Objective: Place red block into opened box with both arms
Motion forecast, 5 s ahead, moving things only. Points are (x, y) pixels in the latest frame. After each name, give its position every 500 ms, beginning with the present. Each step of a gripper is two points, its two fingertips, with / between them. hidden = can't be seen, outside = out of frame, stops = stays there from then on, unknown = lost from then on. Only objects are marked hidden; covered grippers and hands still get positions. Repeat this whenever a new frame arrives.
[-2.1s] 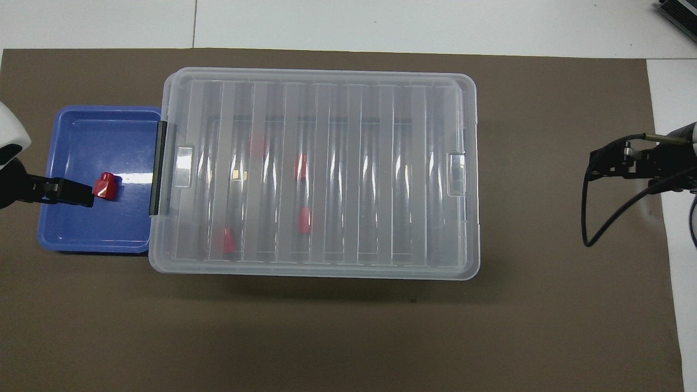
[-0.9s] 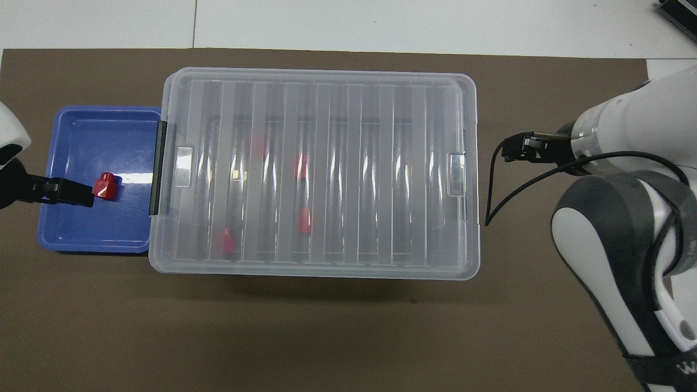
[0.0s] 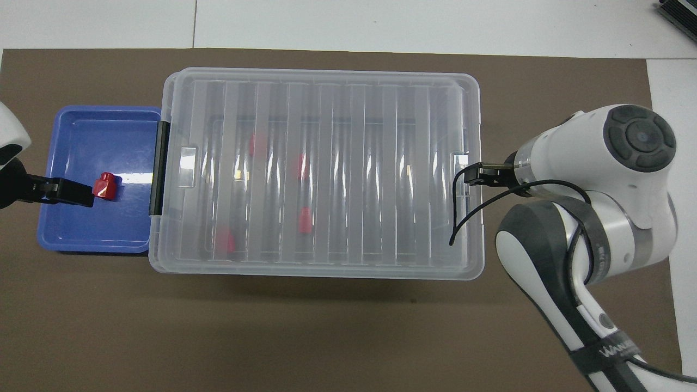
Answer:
clear ribbed plastic lid: (321, 173) (373, 174) (429, 175) (438, 176) stops
red block: (106, 186) (106, 186) (106, 186) (106, 186) (106, 186) (106, 186) (106, 186) (106, 186) (93, 179) (108, 166) (162, 163)
robot's left gripper: (86, 198)/(30, 195) (86, 198)/(30, 195) (86, 198)/(30, 195) (82, 188)/(25, 185) (74, 158)/(27, 156) (105, 169)/(64, 167) (113, 181)/(73, 179) (115, 186)/(82, 184) (107, 184)/(93, 183) (74, 164)/(57, 166) (173, 143)/(156, 151)
robot's right gripper: (516, 185)/(474, 181) (569, 184)/(524, 187) (622, 181)/(579, 191) (632, 178)/(588, 189) (641, 170)/(590, 170) (644, 174)/(586, 161) (663, 183)/(604, 168) (661, 188)/(602, 177) (666, 188)/(607, 176) (669, 189)/(610, 176) (656, 180)/(614, 172)

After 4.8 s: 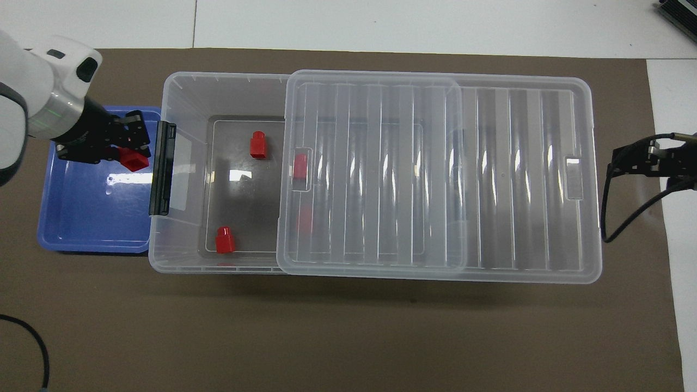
clear ribbed plastic lid: (439, 176) (439, 176) (439, 176) (439, 176) (439, 176) (439, 176) (437, 176) (416, 175) (374, 174) (342, 173) (325, 173)
red block: (132, 157) (195, 169) (234, 181) (238, 194) stops
robot's left gripper: (125, 152)/(107, 158) (205, 144)/(189, 150) (238, 178)/(224, 181) (242, 190)/(228, 194) (245, 189)/(226, 194) (245, 186)/(220, 193) (199, 174)/(165, 183) (46, 197)/outside (42, 205)/outside (35, 206)/outside (35, 206)/outside
robot's right gripper: (669, 185)/(612, 172) (640, 177)/(624, 174) (640, 185)/(640, 185) (624, 182)/(624, 182) (622, 185)/(621, 185) (619, 186)/(618, 186) (600, 185)/(599, 185) (573, 184)/(572, 184) (532, 189)/(531, 189) (502, 197)/(502, 197) (486, 200)/(485, 200)

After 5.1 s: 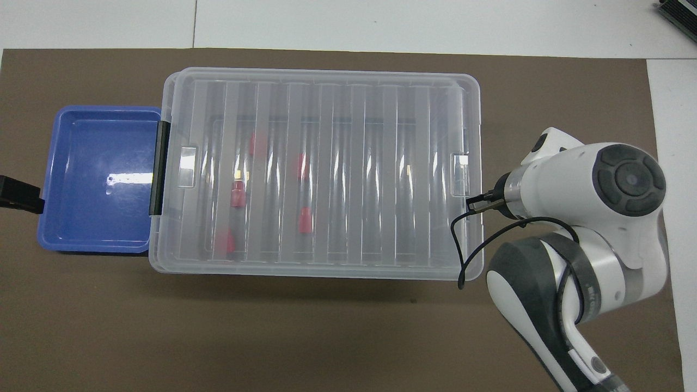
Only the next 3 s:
robot's right gripper: (485, 200)/(485, 200) (484, 200)/(484, 200) (482, 198)/(481, 198) (479, 198)/(479, 198) (514, 194)/(513, 194) (607, 183)/(569, 181) (640, 184)/(582, 172)

